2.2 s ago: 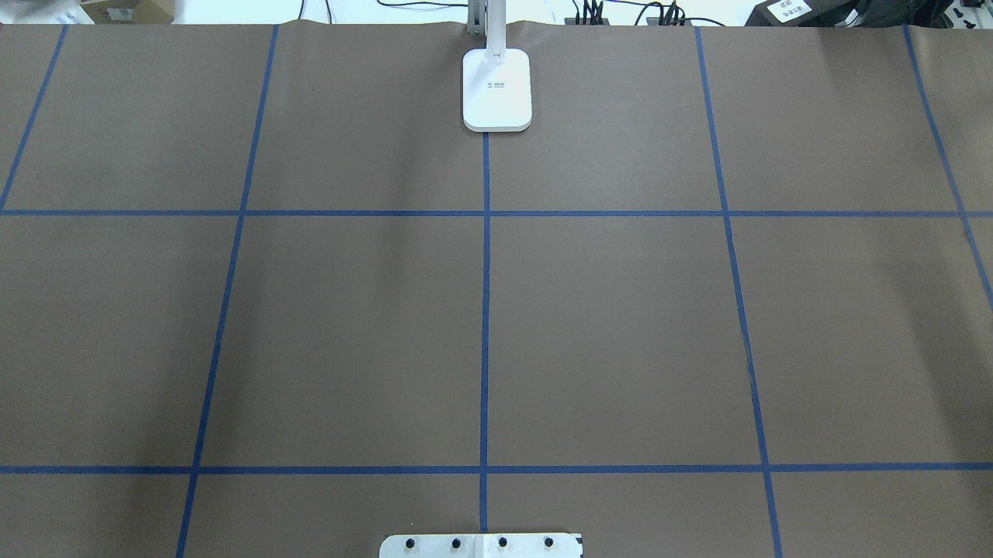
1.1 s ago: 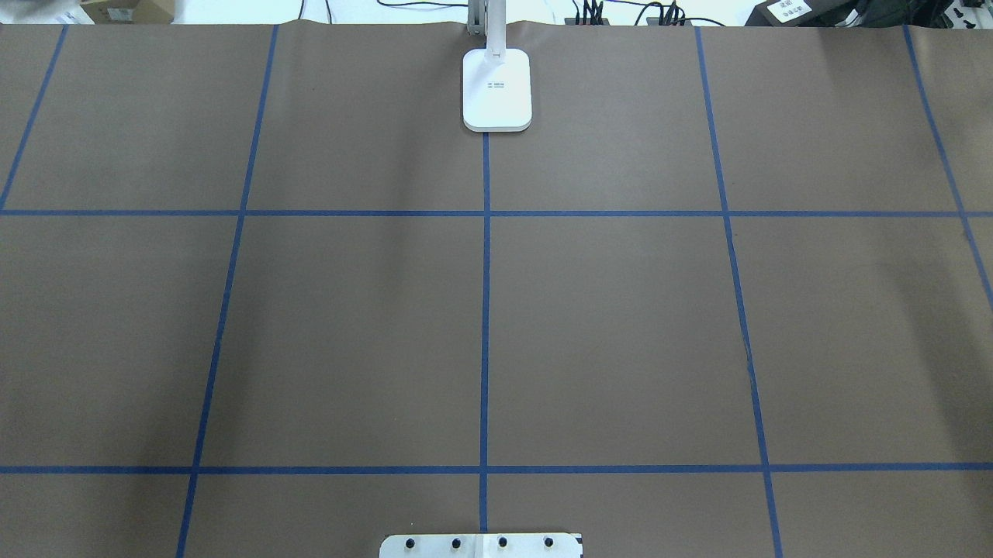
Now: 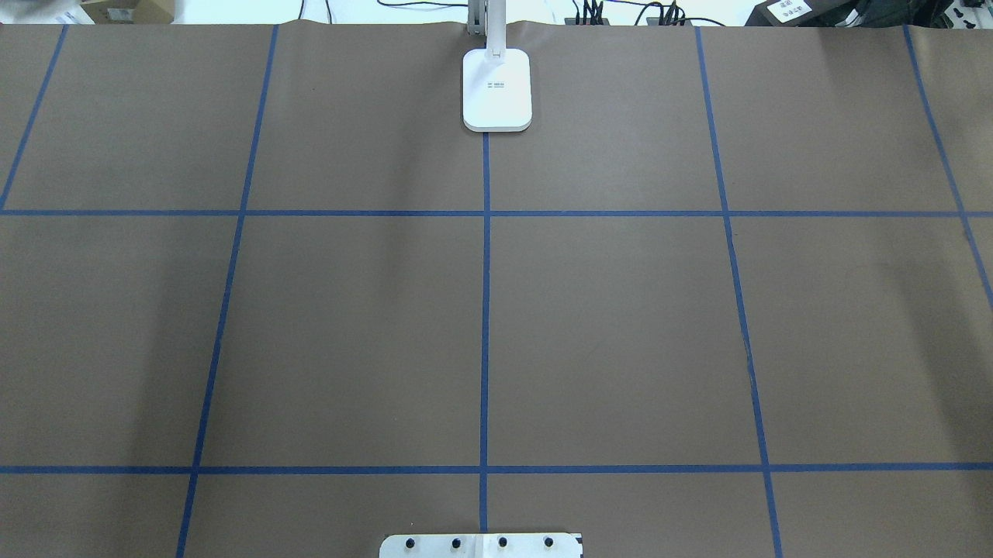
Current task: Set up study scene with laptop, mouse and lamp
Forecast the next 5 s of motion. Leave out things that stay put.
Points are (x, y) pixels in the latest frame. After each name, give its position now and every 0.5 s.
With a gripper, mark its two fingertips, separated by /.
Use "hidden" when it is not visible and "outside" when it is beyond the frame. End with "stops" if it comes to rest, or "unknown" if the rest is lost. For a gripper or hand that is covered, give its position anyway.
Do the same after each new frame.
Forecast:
open grey laptop: hidden hidden hidden hidden hidden hidden hidden hidden hidden (14, 232) (144, 196)
robot's left gripper: outside outside outside outside outside outside outside outside outside outside (33, 77)/(35, 73)

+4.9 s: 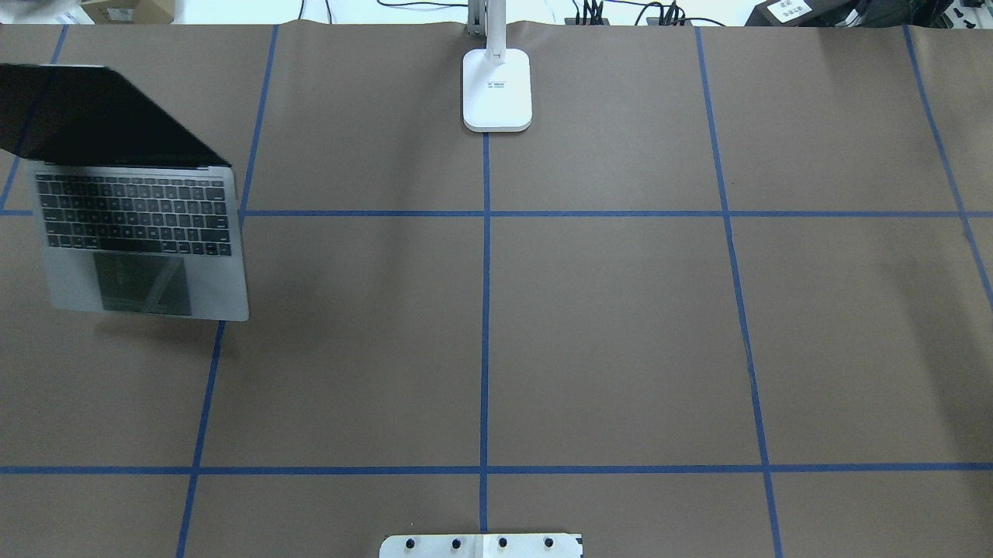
open grey laptop: (118, 194) (248, 203) (334, 203) (377, 200) (402, 193) (411, 191) stops
robot's left gripper: outside (181, 101)/(182, 97) (298, 102)/(299, 99) (366, 100)/(366, 96) (397, 99)/(397, 96) (400, 109)/(400, 106) (400, 119)/(400, 101) (361, 154)/(368, 93) (288, 189)/(312, 119) (194, 223)/(243, 166) (120, 244)/(187, 207)

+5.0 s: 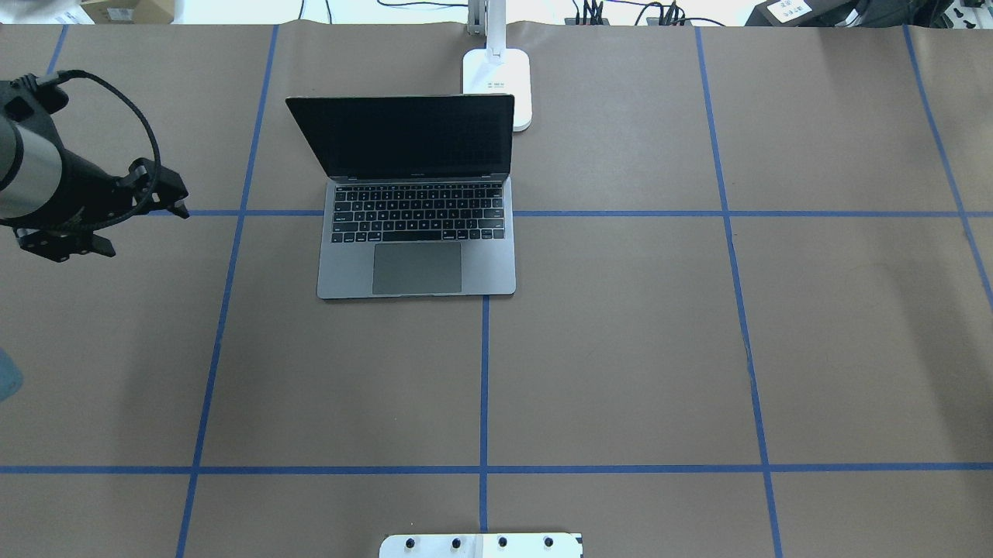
robot's left gripper: (114, 246)/(182, 212) (37, 262)/(115, 253) outside outside outside outside outside outside stops

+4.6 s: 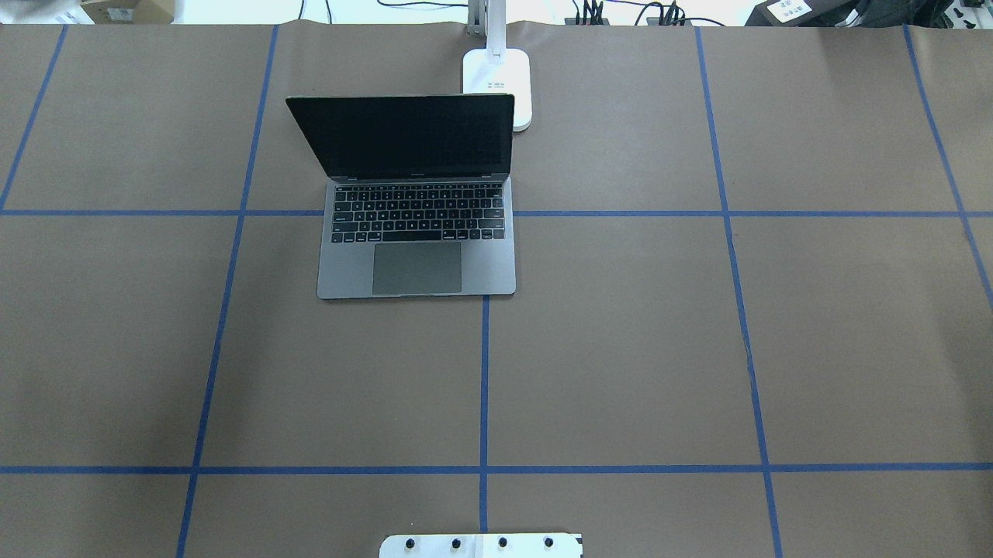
black mouse pad: hidden hidden hidden hidden hidden hidden hidden hidden hidden (970, 373) (864, 314)
robot's right gripper: outside outside outside outside outside outside outside outside outside outside (897, 263)/(897, 264)

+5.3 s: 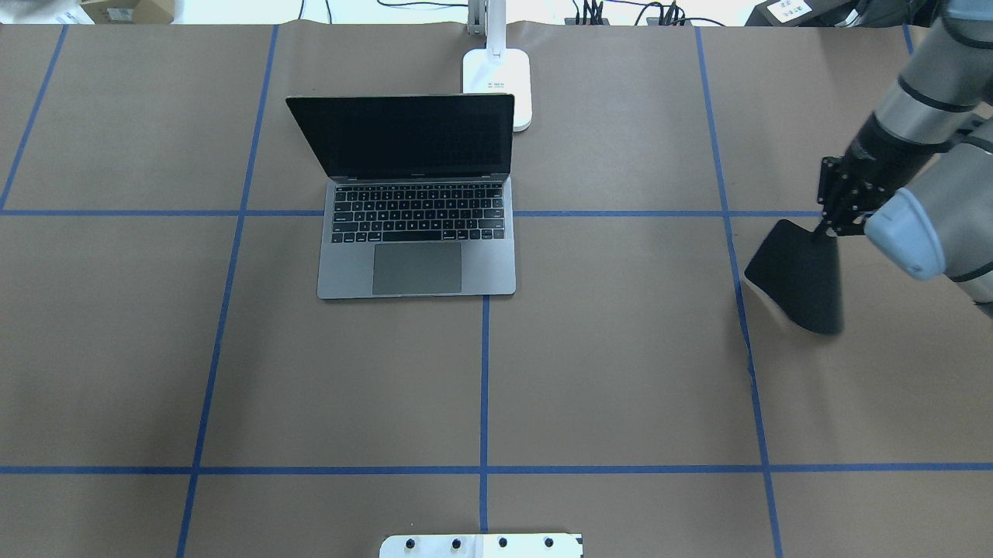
black mouse pad: (797, 277) (737, 273) (701, 283) (694, 271) (681, 259) (665, 246) (647, 249) (627, 256) (610, 262) stops
robot's right gripper: (816, 240)/(816, 241) (728, 246)/(729, 247) (695, 250)/(695, 250) (700, 224)/(700, 224) (695, 200)/(695, 200) (655, 193)/(655, 193) (605, 206)/(606, 206) (587, 207)/(587, 208) (584, 191)/(584, 219) (612, 170)/(633, 225) (672, 173)/(718, 213)

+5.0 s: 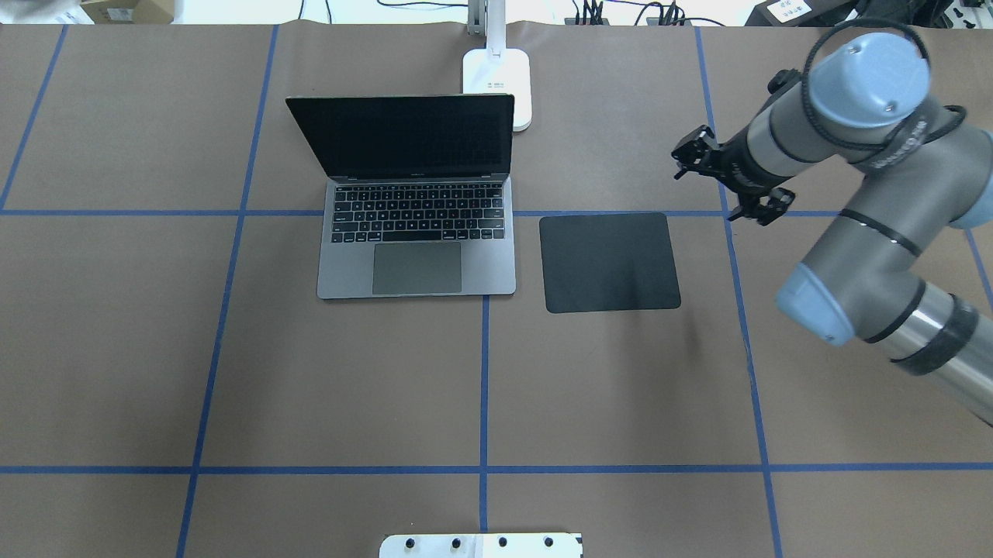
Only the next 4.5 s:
robot's right gripper: (680, 173)/(728, 211) (823, 173)/(884, 188) (948, 218)/outside outside stops

